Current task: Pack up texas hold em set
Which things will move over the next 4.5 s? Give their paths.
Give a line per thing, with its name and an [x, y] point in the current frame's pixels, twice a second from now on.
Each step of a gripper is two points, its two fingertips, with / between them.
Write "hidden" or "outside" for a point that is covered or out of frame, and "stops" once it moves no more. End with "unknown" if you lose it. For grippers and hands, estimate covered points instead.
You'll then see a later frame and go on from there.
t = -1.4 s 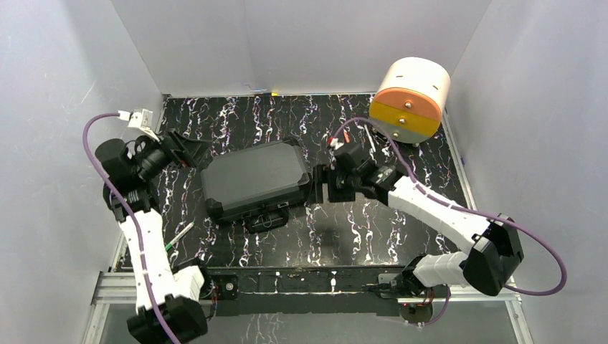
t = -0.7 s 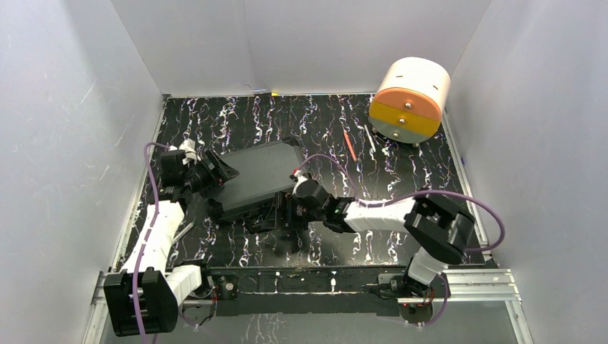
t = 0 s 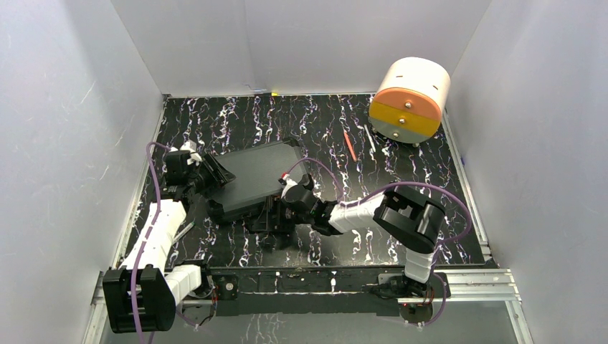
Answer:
robot's left gripper: [223, 185]/[233, 178] [224, 183]/[234, 176] [224, 183]/[234, 176] [210, 188]/[231, 175] [208, 205]/[225, 192] [207, 203]/[219, 192] [207, 203]/[218, 193] [206, 200]/[216, 191] [188, 173]/[214, 160] [152, 156]/[185, 144]
robot's right gripper: [253, 227]/[269, 227] [251, 213]/[265, 212] [247, 204]/[263, 204] [259, 200]/[269, 198] [270, 220]/[277, 220] [269, 214]/[273, 214] [269, 214]/[270, 214] [267, 212]/[267, 212] [280, 192]/[290, 192] [369, 159]/[399, 164]

